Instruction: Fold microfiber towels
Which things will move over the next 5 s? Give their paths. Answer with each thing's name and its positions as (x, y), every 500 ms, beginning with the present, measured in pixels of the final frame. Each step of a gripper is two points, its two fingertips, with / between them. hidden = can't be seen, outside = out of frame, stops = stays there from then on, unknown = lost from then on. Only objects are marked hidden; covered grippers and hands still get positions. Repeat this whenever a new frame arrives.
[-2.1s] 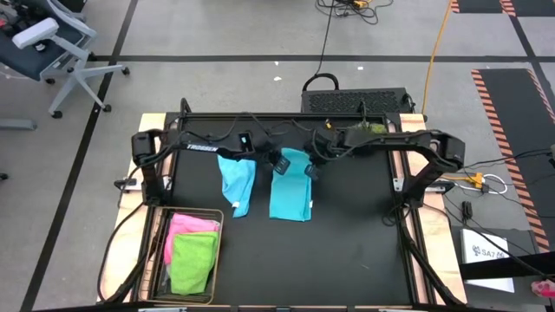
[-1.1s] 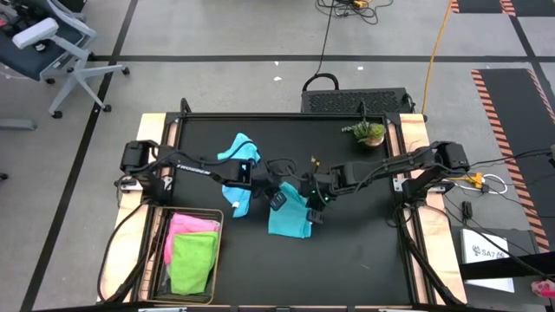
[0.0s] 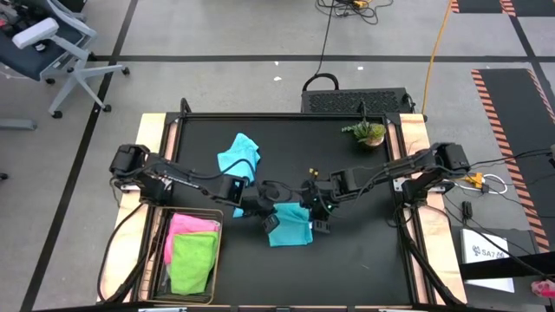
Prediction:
teal microfiber towel: (290, 224) (290, 228) (292, 238) (293, 239) (294, 241) (296, 246) (298, 250) (298, 250) (298, 250) (298, 250) (300, 246)
robot's left gripper: (276, 211)/(276, 211) (276, 221)/(276, 222) (274, 232)/(275, 233) (265, 207)/(269, 211) (268, 198)/(270, 200) (268, 197)/(270, 199) (268, 194)/(270, 196) (278, 222)/(278, 222) (284, 226)/(284, 227) (285, 221)/(285, 222) (285, 221)/(285, 221)
robot's right gripper: (310, 221)/(310, 221) (311, 231)/(311, 231) (313, 239)/(313, 239) (314, 240)/(314, 240) (312, 247)/(312, 247) (319, 265)/(316, 261) (313, 262)/(310, 258) (308, 228)/(308, 227) (319, 239)/(319, 239) (316, 242)/(316, 242) (313, 244)/(313, 244)

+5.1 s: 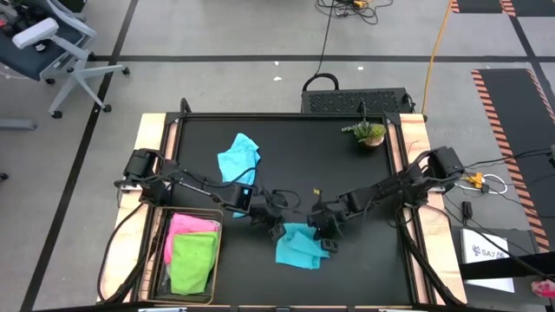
teal microfiber towel: (301, 245) (296, 215) stops
robot's left gripper: (285, 222)/(285, 222) (285, 217)/(286, 218) (291, 200)/(291, 200) (295, 196)/(295, 196) (296, 193)/(296, 193) (301, 205)/(301, 205) (284, 217)/(284, 217) (277, 215)/(277, 215) (276, 215)/(280, 218) (277, 213)/(283, 217) (280, 212)/(285, 216)
robot's right gripper: (314, 238)/(314, 238) (308, 208)/(308, 208) (311, 204)/(311, 204) (313, 202)/(313, 202) (316, 202)/(316, 202) stops

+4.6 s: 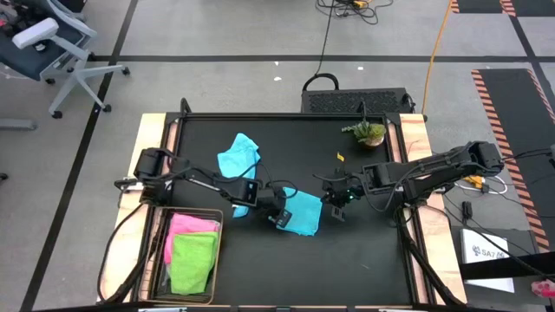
teal microfiber towel: (299, 211) (297, 211) (297, 211) (297, 211) (295, 210) (286, 208) (283, 206) stops
robot's left gripper: (278, 214)/(283, 217) (282, 212)/(287, 215) (280, 213)/(283, 215) (285, 213)/(285, 213) (281, 207)/(281, 207) (268, 204)/(269, 205) (264, 195)/(269, 200) (265, 187)/(269, 190) (257, 159)/(259, 161) (251, 159)/(254, 162) (249, 155)/(252, 157)
robot's right gripper: (320, 201)/(320, 201) (320, 201)/(320, 201) (321, 201)/(321, 201) (321, 201)/(321, 201) (322, 202)/(322, 202) (323, 202)/(323, 202) (323, 203)/(323, 203) (313, 199)/(313, 199) (306, 173)/(306, 173) (295, 182)/(295, 182) (291, 211)/(291, 211)

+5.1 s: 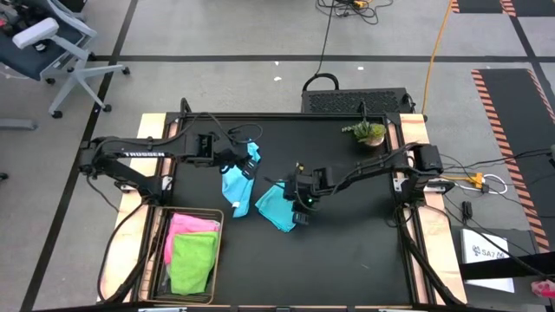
teal microfiber towel: (283, 205) (291, 212) (305, 216) (310, 216) (310, 216) (297, 217) stops
robot's left gripper: (249, 155)/(252, 157) (249, 155)/(252, 157) (252, 159)/(255, 162) (270, 181)/(273, 183) (272, 180)/(274, 182) (270, 180)/(272, 183) (263, 198)/(266, 200) (272, 204)/(274, 207) (280, 225)/(287, 231) (292, 213)/(299, 219) (310, 204)/(314, 209)
robot's right gripper: (291, 211)/(291, 211) (302, 214)/(302, 214) (319, 215)/(319, 215) (321, 199)/(321, 199) (317, 207)/(317, 207) (301, 206)/(301, 206) (305, 194)/(305, 194) (311, 187)/(311, 187) (314, 186)/(314, 186) stops

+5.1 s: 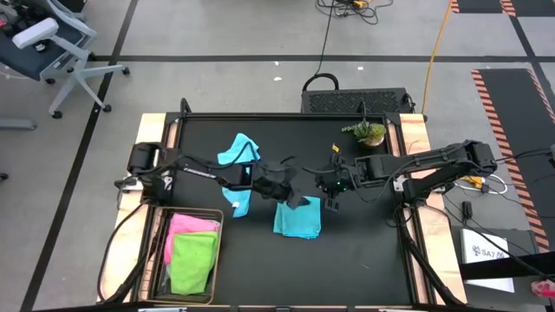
teal microfiber towel: (297, 217) (297, 217) (297, 217) (302, 218) (307, 220) stops
robot's left gripper: (305, 202)/(310, 206) (273, 208)/(279, 213) (273, 206)/(283, 212) (283, 211)/(293, 216) (285, 216)/(295, 220) (290, 215)/(299, 220) (288, 213)/(298, 218) stops
robot's right gripper: (316, 186)/(316, 186) (316, 186)/(316, 186) (316, 188)/(316, 188) (316, 188)/(316, 188) (319, 206)/(319, 206) (313, 211)/(313, 211) (307, 220)/(307, 220) (301, 219)/(301, 219) stops

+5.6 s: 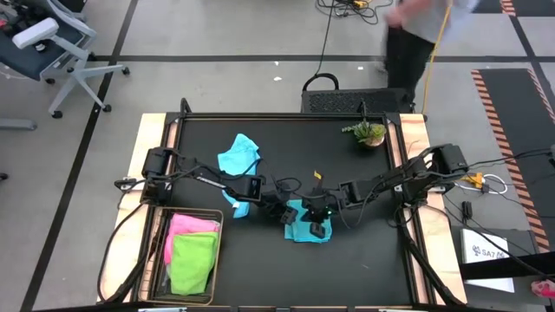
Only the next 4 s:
robot's right gripper: (301, 221)/(301, 221) (306, 223)/(306, 223) (300, 222)/(300, 222) (297, 226)/(297, 226) (294, 221)/(294, 221) (294, 219)/(294, 219) (297, 220)/(297, 220) (315, 226)/(315, 226) (318, 228)/(318, 228)

